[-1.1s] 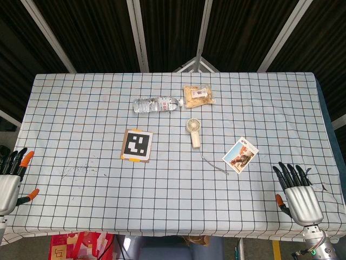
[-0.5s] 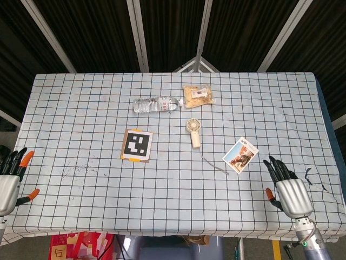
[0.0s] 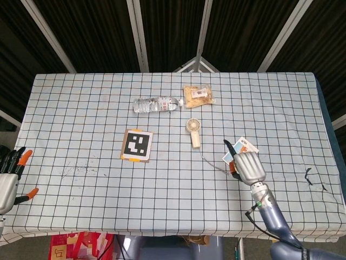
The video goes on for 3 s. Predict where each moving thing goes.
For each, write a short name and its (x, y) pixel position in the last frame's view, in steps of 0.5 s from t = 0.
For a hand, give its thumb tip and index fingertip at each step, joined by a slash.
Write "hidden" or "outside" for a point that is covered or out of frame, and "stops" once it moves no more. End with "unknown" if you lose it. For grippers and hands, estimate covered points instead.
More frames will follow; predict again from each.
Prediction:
right robot hand: (231, 162)/(224, 140) (205, 155)/(197, 136) (203, 152)/(196, 135) (202, 151)/(196, 133) (202, 152)/(196, 133) (199, 151)/(194, 132) (214, 152)/(207, 130)

